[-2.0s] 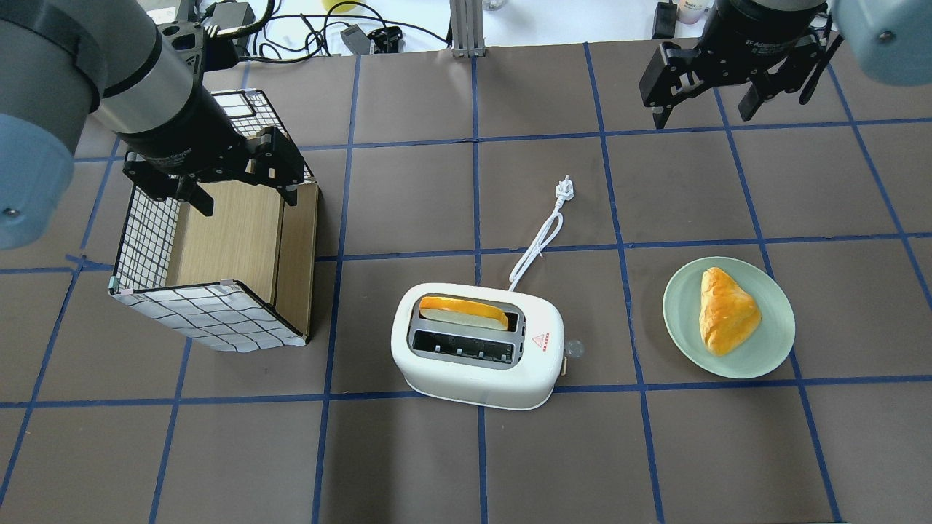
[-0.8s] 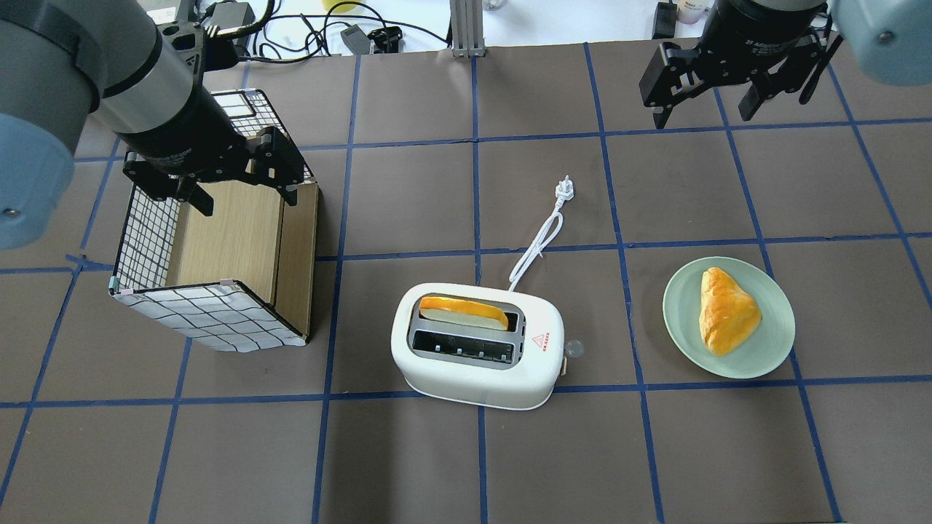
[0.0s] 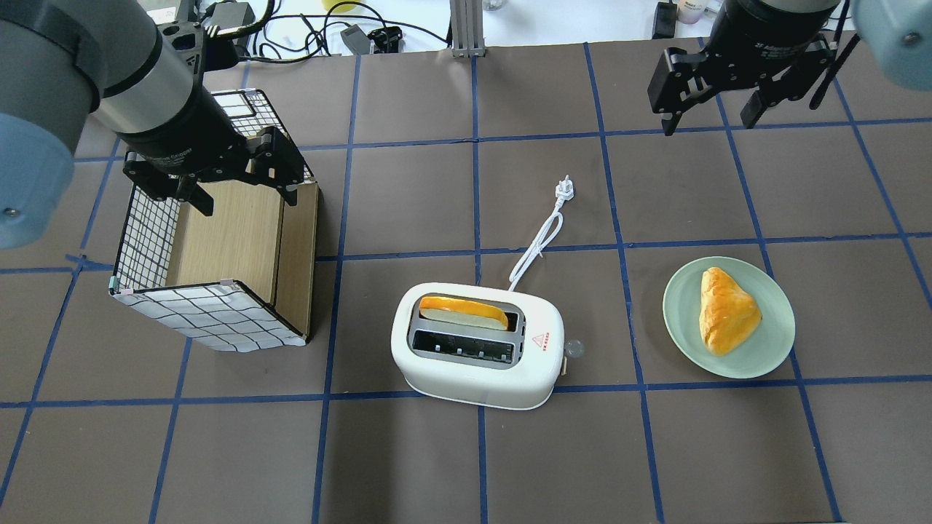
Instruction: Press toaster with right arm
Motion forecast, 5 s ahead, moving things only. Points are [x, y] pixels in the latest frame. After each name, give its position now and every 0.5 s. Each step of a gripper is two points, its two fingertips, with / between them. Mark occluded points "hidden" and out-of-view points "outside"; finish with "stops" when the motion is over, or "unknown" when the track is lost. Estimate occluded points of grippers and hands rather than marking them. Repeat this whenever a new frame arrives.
robot's right gripper: [666, 130]/[745, 123] [710, 212]/[729, 214] [683, 269]/[683, 269] [630, 276]/[630, 276] [604, 298]/[605, 298] [586, 318]/[587, 318] [575, 322]/[576, 322] [572, 324]/[572, 324] [575, 344]/[575, 344] [574, 350]/[575, 350] [573, 352]/[573, 352]

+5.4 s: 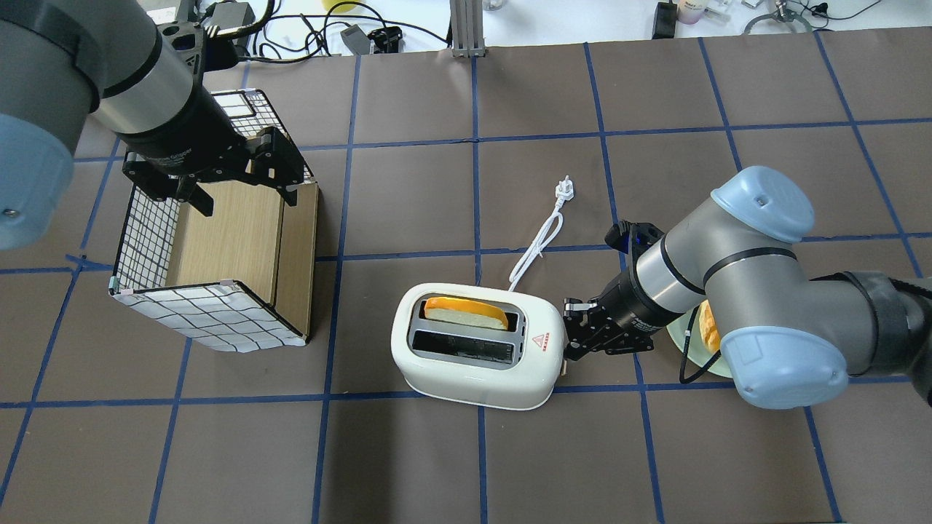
robot's right gripper: [571, 353]/[571, 353] [571, 350]/[571, 350] [572, 347]/[572, 348] [572, 351]/[572, 351] [579, 351]/[580, 351] [615, 316]/[615, 316] [646, 246]/[646, 246] [679, 180]/[682, 180] [664, 149]/[733, 139] [661, 99]/[739, 85] [657, 98]/[736, 88]

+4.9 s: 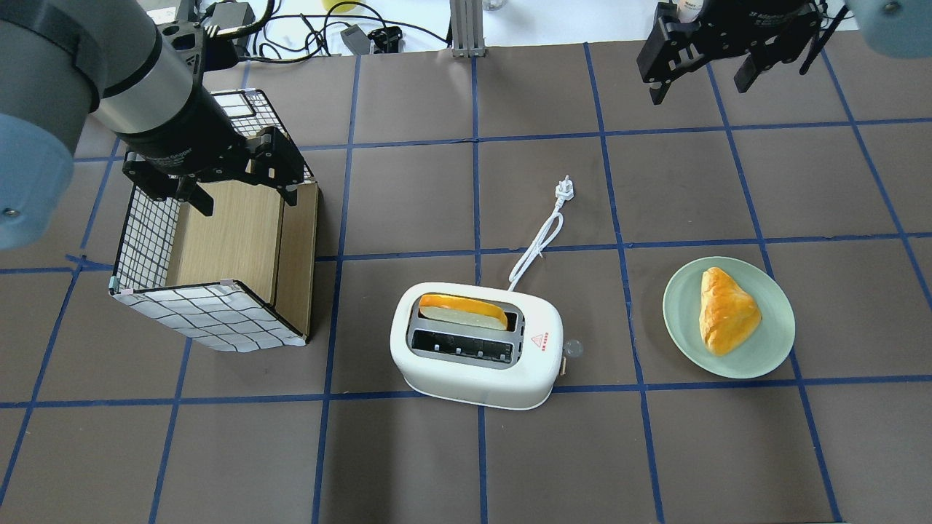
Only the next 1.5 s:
robot's right gripper: [657, 97]/[736, 87] [661, 95]/[739, 86] [691, 94]/[772, 85] [702, 118]/[786, 113]

